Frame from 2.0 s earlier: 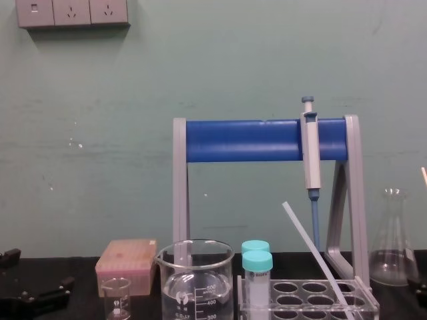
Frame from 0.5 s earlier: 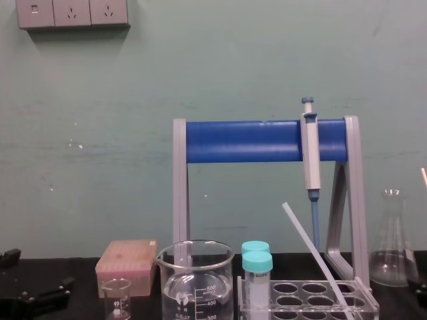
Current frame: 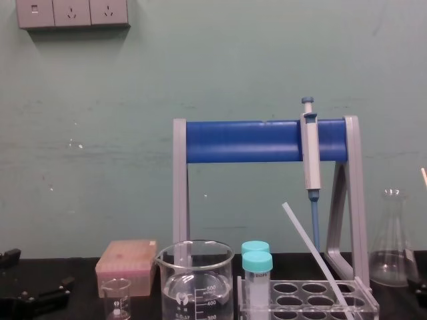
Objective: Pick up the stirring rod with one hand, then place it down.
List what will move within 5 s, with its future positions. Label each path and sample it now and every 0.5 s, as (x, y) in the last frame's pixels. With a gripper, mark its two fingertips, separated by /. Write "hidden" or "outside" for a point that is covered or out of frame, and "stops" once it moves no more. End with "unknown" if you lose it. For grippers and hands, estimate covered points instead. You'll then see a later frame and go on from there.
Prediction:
white translucent stirring rod: (325, 273) (325, 273) (325, 273) (325, 273) (325, 273) (325, 273) (325, 273) (325, 273) (325, 272) (325, 257) (314, 188)
right gripper: (412, 284)/(426, 261) (415, 278)/(426, 256) (404, 233)/(426, 213) (356, 234)/(381, 210) (309, 235)/(334, 207) (286, 247)/(310, 222) (282, 251)/(306, 226) (284, 249)/(303, 228) (290, 243)/(299, 233) (294, 225)/(297, 222) (290, 152)/(293, 148)

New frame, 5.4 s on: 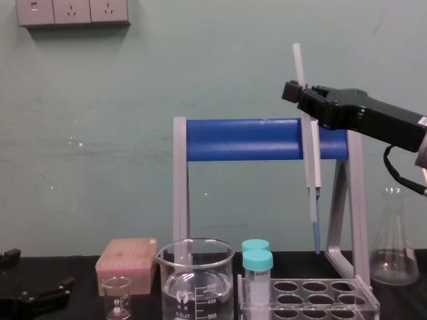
white translucent stirring rod: (306, 133) (325, 166) (345, 199) stops
right gripper: (286, 93)/(290, 89) (303, 126)/(307, 122) (320, 159)/(324, 155) stops

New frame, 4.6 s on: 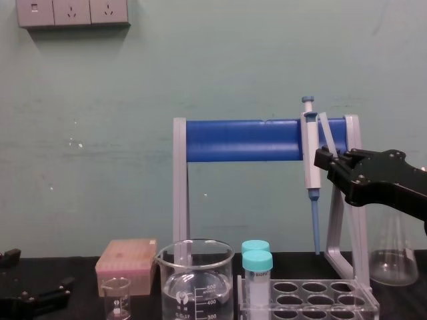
white translucent stirring rod: (344, 199) (343, 200) (343, 201) (340, 207) (336, 218) (329, 235) (327, 248) (327, 258) (326, 267) (326, 273) (326, 273)
right gripper: (318, 159)/(322, 155) (317, 160)/(321, 156) (317, 161)/(321, 158) (315, 167)/(319, 164) (311, 178)/(315, 175) (305, 196)/(309, 192) (301, 207)/(307, 203) (300, 215)/(308, 209) (298, 223)/(309, 215) (292, 229)/(312, 215) (286, 229)/(320, 206)

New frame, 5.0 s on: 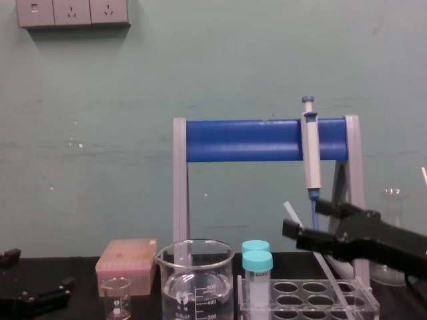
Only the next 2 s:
right gripper: (286, 229)/(320, 206) (330, 163)/(375, 144) (374, 238)/(420, 227) stops

